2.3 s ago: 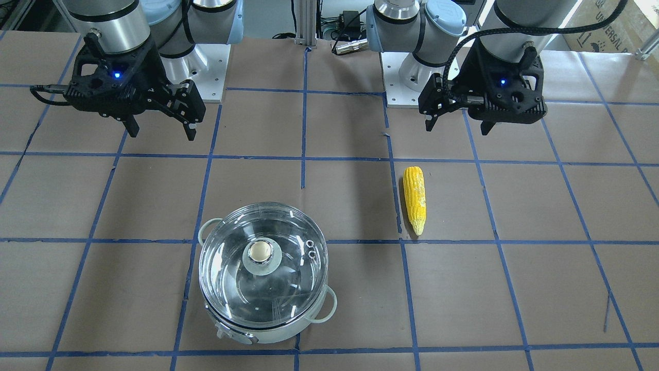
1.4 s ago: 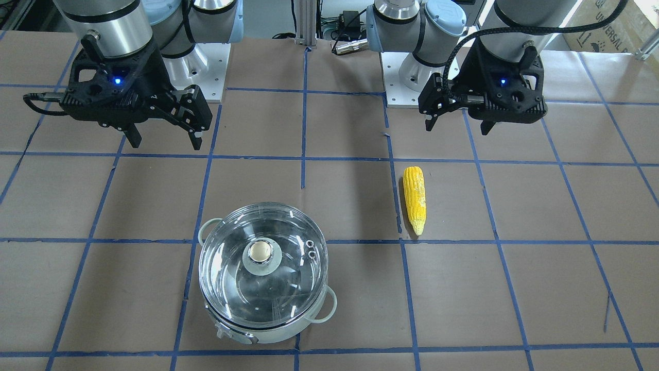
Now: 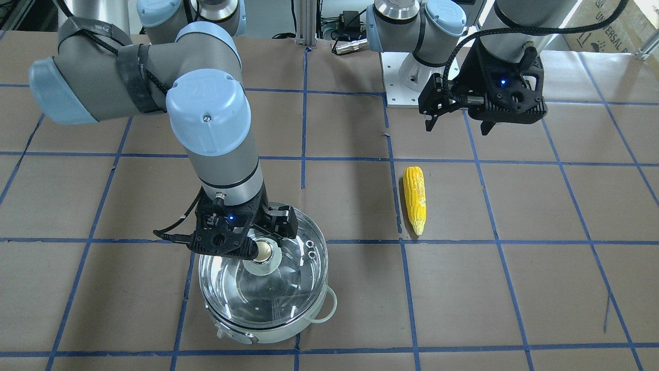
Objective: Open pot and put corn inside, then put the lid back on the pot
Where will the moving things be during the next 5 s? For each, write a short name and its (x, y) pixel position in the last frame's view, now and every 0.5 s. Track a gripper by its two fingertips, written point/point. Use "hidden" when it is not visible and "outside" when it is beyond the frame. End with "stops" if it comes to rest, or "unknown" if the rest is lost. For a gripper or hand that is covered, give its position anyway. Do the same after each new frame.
glass pot lid: (263, 262) (263, 262) (263, 262) (261, 257) (259, 247) (254, 236) (208, 188) (162, 140) (142, 120) stops
robot's left gripper: (481, 132)/(430, 128) (480, 132)/(429, 128) (480, 132)/(429, 128) (480, 132)/(429, 129) (480, 132)/(429, 129) (479, 132)/(429, 129) (470, 142)/(422, 139) (455, 169)/(413, 164) (443, 182)/(407, 177) (432, 194)/(399, 189) (427, 198)/(401, 194)
robot's right gripper: (277, 243)/(229, 237) (282, 254)/(234, 249) (282, 263)/(237, 257) (276, 263)/(243, 259) (271, 257)/(246, 254) (259, 223)/(231, 220) (201, 163)/(172, 158) (153, 121)/(123, 116) (148, 115)/(119, 111) stops

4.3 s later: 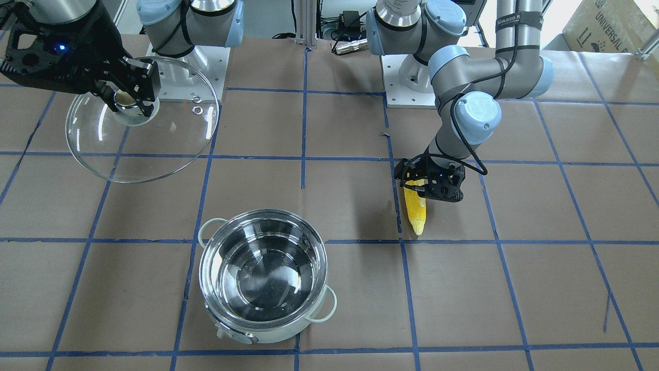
glass pot lid: (142, 120) (143, 120) (144, 120) (142, 120) (131, 122) (120, 123) (113, 125) (110, 126) (126, 132) (155, 143) (199, 178)
yellow corn cob: (415, 199) (415, 199) (416, 201) (406, 214) (355, 242) (304, 270) (283, 278) (275, 280) stops
robot's left gripper: (437, 188)/(403, 183) (430, 196)/(398, 191) (423, 199)/(407, 197) (427, 207)/(410, 204) (388, 219)/(375, 217) (309, 249)/(297, 249) (285, 258)/(273, 258) (290, 258)/(260, 258) (320, 249)/(272, 249) (413, 218)/(362, 214) (476, 146)/(425, 142)
robot's right gripper: (149, 115)/(120, 111) (150, 115)/(121, 111) (150, 115)/(121, 111) (148, 116)/(119, 112) (127, 117)/(98, 114) (123, 119)/(94, 115) (120, 121)/(91, 117) (114, 121)/(85, 117) (118, 120)/(89, 116) (170, 140)/(141, 139) (257, 201)/(230, 201)

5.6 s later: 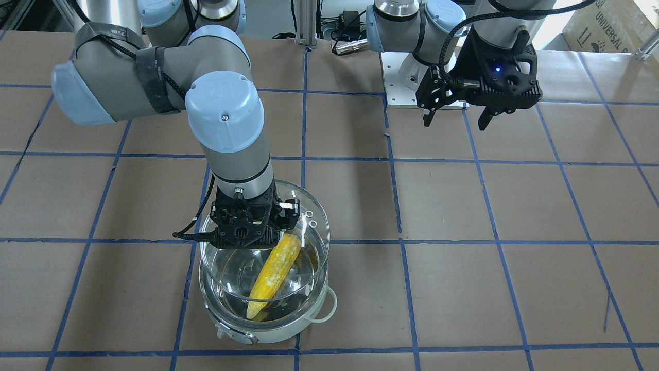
glass pot lid: (265, 241) (264, 245) (264, 249) (264, 253) (264, 255) (264, 257) (265, 260) stops
robot's left gripper: (478, 128)/(428, 124) (486, 132)/(435, 129) (486, 136)/(435, 134) (488, 136)/(437, 135) stops
robot's right gripper: (276, 236)/(250, 237) (277, 243)/(251, 243) (277, 247)/(252, 248) (276, 251)/(251, 252) (276, 253)/(250, 254) (276, 254)/(251, 255) (276, 257)/(250, 258) (274, 258)/(249, 259) (276, 260)/(248, 261) stops

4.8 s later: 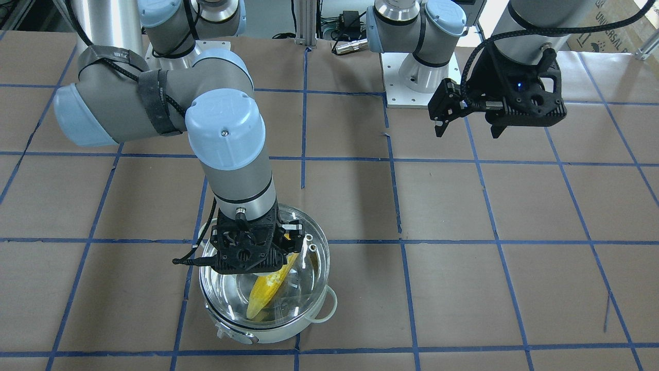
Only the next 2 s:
robot's right gripper: (282, 260)/(249, 262) (272, 240)/(229, 242) (254, 199)/(202, 201) (201, 154)/(149, 154) (193, 138)/(142, 137)

